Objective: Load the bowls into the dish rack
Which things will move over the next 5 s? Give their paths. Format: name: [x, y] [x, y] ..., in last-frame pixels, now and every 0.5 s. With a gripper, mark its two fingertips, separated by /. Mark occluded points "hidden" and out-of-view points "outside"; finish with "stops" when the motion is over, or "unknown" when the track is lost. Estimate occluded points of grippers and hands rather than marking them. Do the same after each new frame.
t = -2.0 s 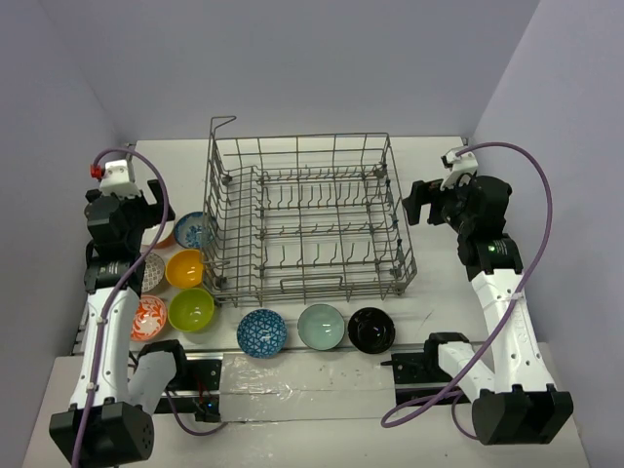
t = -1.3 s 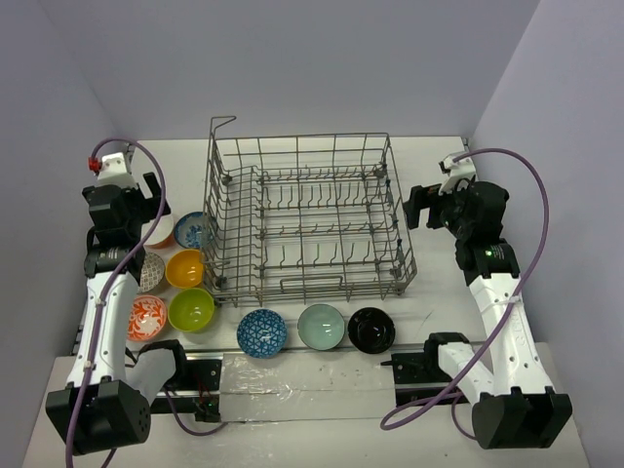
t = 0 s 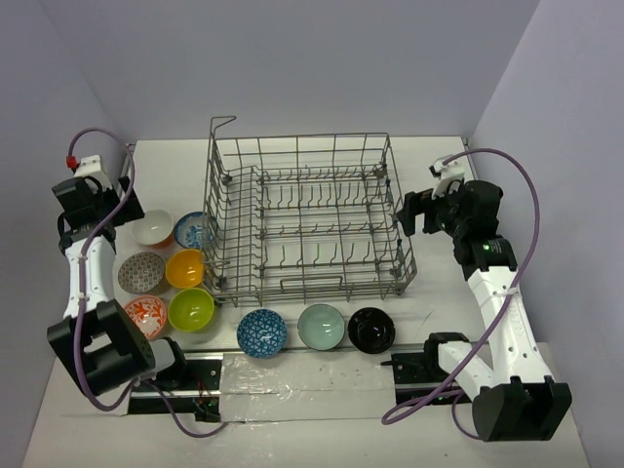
robot's left gripper: [103, 213]/[138, 204] [111, 229]/[143, 220] [118, 235]/[147, 227] [123, 238]/[147, 231] [128, 240]/[145, 235] [132, 242]/[144, 238] [132, 235]/[140, 233] [135, 237]/[139, 235] [135, 233]/[136, 233] [135, 232]/[137, 231] [137, 227]/[138, 227]

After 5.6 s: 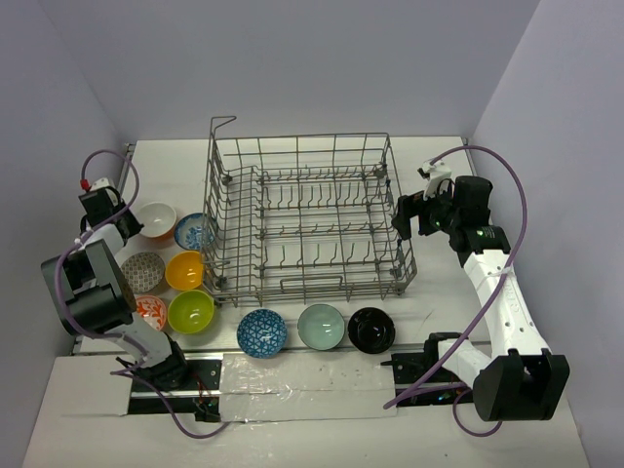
orange bowl with white interior: [157, 222] [153, 220] [138, 199] [138, 172] [153, 145] [193, 127] [234, 130] [254, 147] [275, 165] [288, 179] [293, 189]
robot's left gripper: [135, 227]/[136, 226] [130, 224]/[131, 223] [113, 204]/[114, 203] [95, 174]/[97, 174] [123, 144]/[125, 144] [172, 124]/[174, 123] [211, 120]/[213, 120] [231, 134]/[232, 135] [260, 154]/[262, 155] [274, 165]/[275, 166] [282, 172]/[283, 173]
robot's right gripper: [392, 221]/[421, 210] [392, 222]/[422, 210] [393, 222]/[422, 210] [393, 223]/[422, 210] [394, 223]/[423, 209] [395, 221]/[424, 208] [397, 198]/[427, 177] [354, 207]/[368, 172] [327, 212]/[334, 178] [311, 209]/[316, 182] [307, 210]/[311, 184]

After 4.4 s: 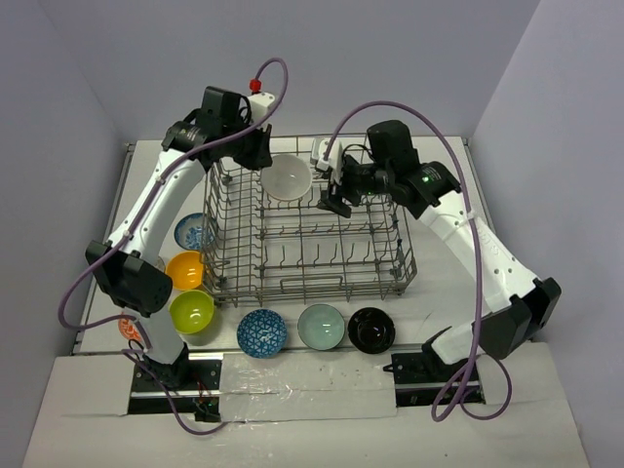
orange bowl with white interior: [287, 176] [291, 186] [294, 193] [295, 193] [294, 192] [293, 192] [293, 192] [291, 191] [295, 192] stops
robot's left gripper: [271, 162]/[272, 163] [279, 170]/[280, 171] [284, 174]/[285, 175] [287, 175]/[288, 175] [286, 172]/[287, 173] [286, 172]/[287, 172] [288, 171]/[289, 172] [287, 168]/[288, 169] [286, 169]/[291, 172] [277, 162]/[289, 168] [238, 141]/[257, 145]
robot's right gripper: [317, 207]/[322, 178] [308, 210]/[312, 185] [305, 213]/[308, 187] [304, 217]/[306, 191] [305, 221]/[307, 200] [303, 218]/[303, 208] [300, 216]/[300, 211] [297, 213]/[297, 209] [298, 215]/[298, 213] stops

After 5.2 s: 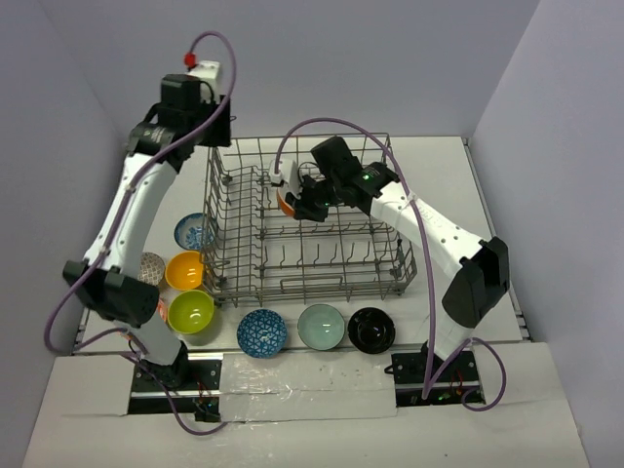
orange bowl with white interior: [293, 195] [272, 186] [275, 173] [274, 164] [267, 158] [267, 163] [268, 169] [269, 173] [271, 170] stops
robot's left gripper: [210, 131]/[231, 133] [162, 152]/[186, 152] [144, 167]/[170, 165] [114, 183]/[142, 177] [103, 192]/[129, 184] [106, 194]/[131, 186] [108, 193]/[133, 186] stops
robot's right gripper: [295, 217]/[295, 215] [271, 202]/[271, 201] [267, 185]/[268, 183] [267, 166]/[268, 166] [266, 153]/[266, 154] [267, 156]/[268, 157] [269, 168]/[270, 168] [267, 166]/[268, 166] [270, 164]/[271, 164] [271, 165]/[272, 165] [277, 168]/[277, 169]

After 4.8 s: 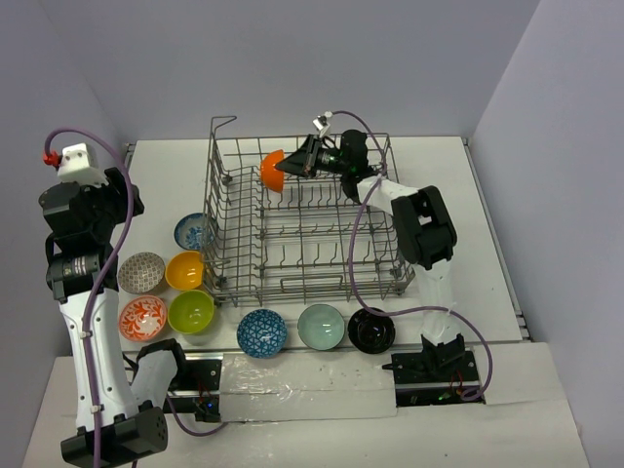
orange bowl with white interior: [273, 172] [276, 174] [279, 178] [281, 183] stops
robot's left gripper: [112, 194]/[136, 187] [113, 193]/[137, 187] [113, 193]/[137, 187] [115, 193]/[139, 186] [115, 193]/[139, 187] [117, 195]/[141, 189] [117, 196]/[141, 189] [124, 195]/[147, 190] [136, 197]/[153, 193] [156, 218]/[170, 215] [166, 222]/[179, 220]
robot's right gripper: [274, 167]/[275, 167] [278, 173]/[279, 174] [281, 180]/[285, 183] [287, 180]/[295, 183] [292, 178]/[299, 182] [296, 173]/[304, 177] [311, 154]/[319, 156] [320, 169]/[329, 165] [344, 191]/[356, 177] [349, 205]/[360, 191] [351, 205]/[363, 191]

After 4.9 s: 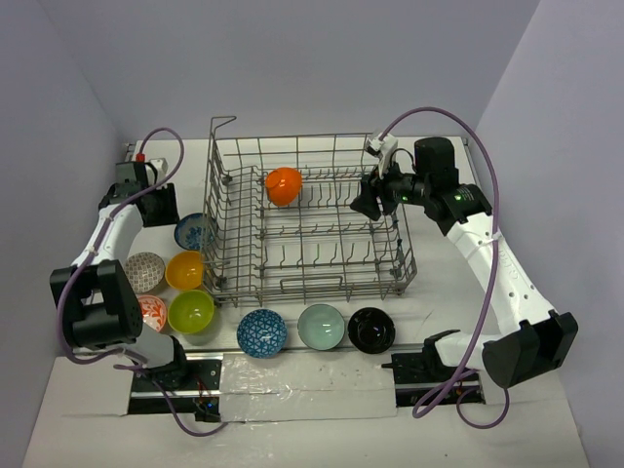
blue and white floral bowl: [195, 232] [195, 232] [195, 232] [195, 232] [196, 232] [196, 233] [196, 231] [197, 225] [194, 222] [190, 221] [186, 220]
robot's left gripper: [165, 222]/[179, 220] [166, 225]/[180, 224] [170, 232]/[182, 232] [173, 237]/[184, 236] [176, 238]/[182, 238] [177, 239]/[182, 239] [178, 236]/[181, 235] [179, 228]/[182, 228] [180, 225]/[183, 225] [177, 223]/[180, 223] [170, 222]/[172, 221]

